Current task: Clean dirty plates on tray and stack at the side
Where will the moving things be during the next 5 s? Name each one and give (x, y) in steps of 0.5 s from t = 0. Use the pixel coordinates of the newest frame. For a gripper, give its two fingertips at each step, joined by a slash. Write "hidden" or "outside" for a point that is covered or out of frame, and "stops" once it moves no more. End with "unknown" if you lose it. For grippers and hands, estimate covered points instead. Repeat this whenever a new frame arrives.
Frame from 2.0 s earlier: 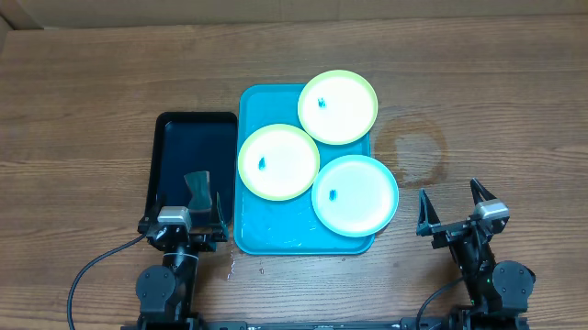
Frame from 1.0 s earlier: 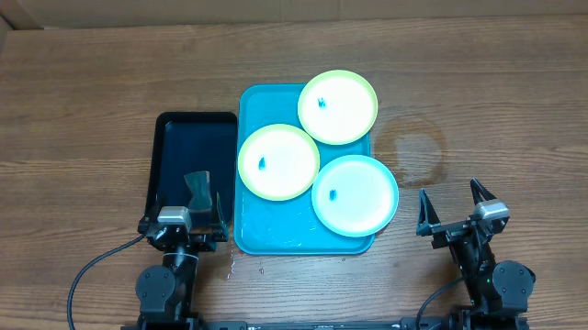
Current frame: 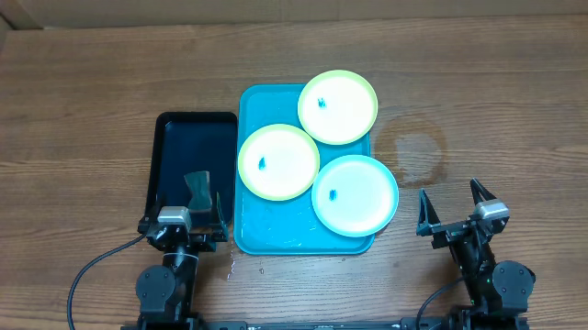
robot's left gripper: (166, 194)/(214, 193) (166, 194)/(214, 193) (165, 191)/(216, 195) (143, 163)/(204, 168) (173, 165)/(224, 165) (180, 164)/(228, 163) (180, 160)/(228, 156) (189, 160)/(219, 157) (201, 159)/(207, 158) (185, 161)/(212, 157) (179, 155)/(200, 151)

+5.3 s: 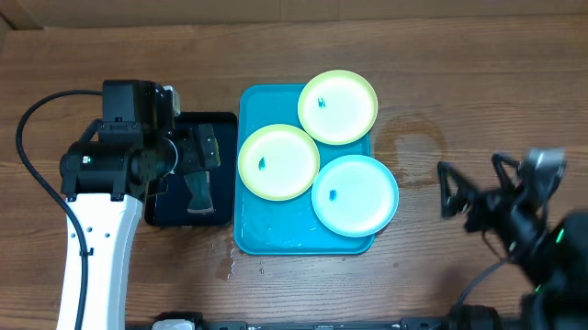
robot's left gripper: (165, 154)/(214, 143) (165, 156)/(214, 144) (194, 151)/(194, 151) (188, 160)/(215, 151) (189, 160)/(215, 152) (189, 161)/(215, 152) (189, 163)/(215, 155) stops
robot's right gripper: (433, 149)/(488, 142) (405, 94)/(429, 99) (355, 117)/(368, 119) (314, 146)/(331, 146) (314, 153)/(327, 153) (318, 159)/(323, 159) stops

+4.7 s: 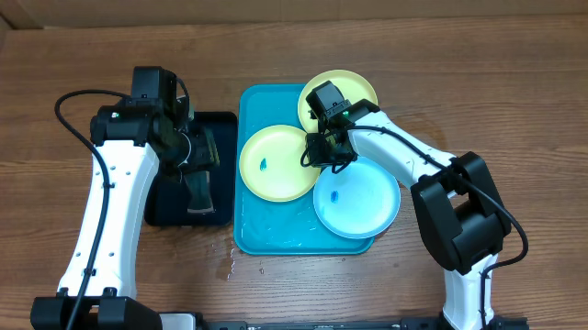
robot's left gripper: (188, 165)/(215, 156) (187, 165)/(216, 157) (187, 166)/(216, 157) (186, 168)/(217, 159) (186, 168)/(217, 159) (186, 168)/(217, 159) (186, 168)/(217, 159) (187, 168)/(216, 159) (183, 173)/(209, 165) (189, 187)/(206, 183) (196, 196)/(206, 194)

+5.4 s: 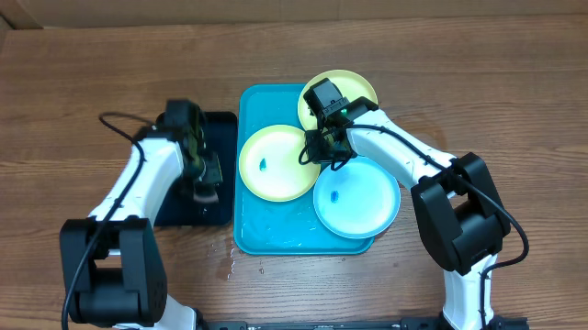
green sponge: (205, 185) (197, 126) (197, 116) (225, 122) (249, 135) (258, 144) (264, 154) (264, 154) (264, 154) (270, 159) (277, 165)
robot's left gripper: (205, 185)/(205, 185) (192, 125)/(193, 125) (193, 126)/(193, 126) (220, 123)/(220, 123) (260, 138)/(260, 138) (263, 141)/(263, 141) (255, 151)/(273, 150) (254, 152)/(269, 152) (255, 151)/(269, 153) (261, 156)/(263, 156) (269, 162)/(270, 162)

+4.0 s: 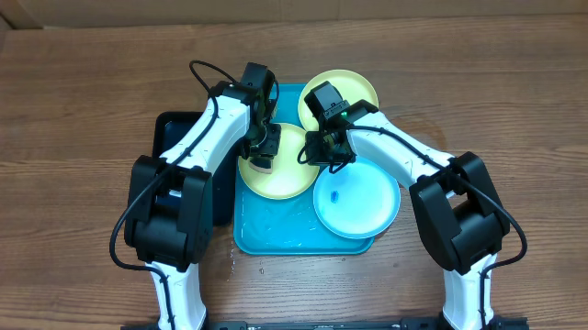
green sponge: (264, 154) (270, 159) (277, 165) (274, 165) (266, 163) (272, 162) (274, 126) (266, 166) (279, 164) (270, 164) (265, 165)
robot's left gripper: (255, 151)/(269, 153) (261, 156)/(263, 156) (269, 162)/(270, 162) (279, 139)/(279, 139) (258, 161)/(258, 161) (275, 163)/(276, 163) (272, 127)/(272, 127) (266, 168)/(266, 168) (281, 165)/(281, 165) (264, 140)/(264, 140) (266, 166)/(267, 166)

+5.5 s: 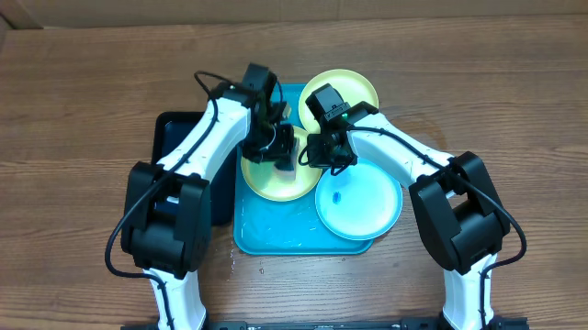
green sponge: (288, 155) (268, 162) (282, 149) (278, 158) (278, 172) (270, 151) (278, 159) (257, 142) (229, 135) (211, 151) (197, 164)
robot's left gripper: (286, 157)/(286, 157) (268, 164)/(268, 164) (299, 172)/(299, 172) (276, 157)/(276, 157) (276, 172)/(277, 172) (274, 144)/(274, 144) (272, 165)/(272, 165) (284, 140)/(284, 140) (195, 145)/(196, 144) (171, 151)/(200, 141) (80, 108)/(120, 75)

